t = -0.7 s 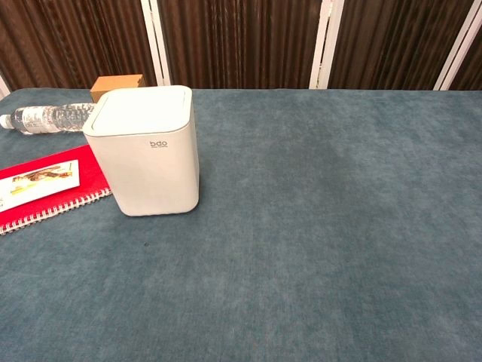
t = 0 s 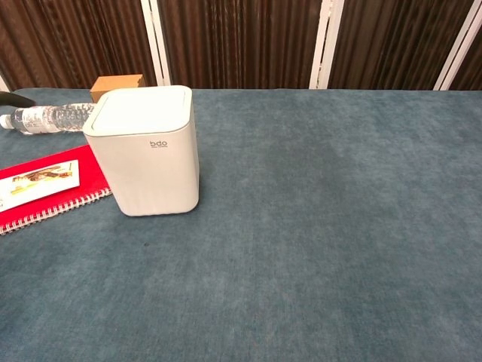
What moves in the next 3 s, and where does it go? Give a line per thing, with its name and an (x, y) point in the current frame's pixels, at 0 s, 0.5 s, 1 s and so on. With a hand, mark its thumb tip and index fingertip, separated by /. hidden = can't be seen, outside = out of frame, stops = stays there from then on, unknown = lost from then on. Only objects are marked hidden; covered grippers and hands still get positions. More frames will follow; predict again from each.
white trash bin lid: (140, 109) (140, 109) (140, 110) (141, 110) (141, 98) (141, 72) (141, 72)
left robot hand: (0, 155)/(35, 103) (85, 157)/(119, 101) (111, 166)/(148, 111) (113, 177)/(152, 123) (96, 146)/(137, 84) (63, 83)/(106, 3) outside

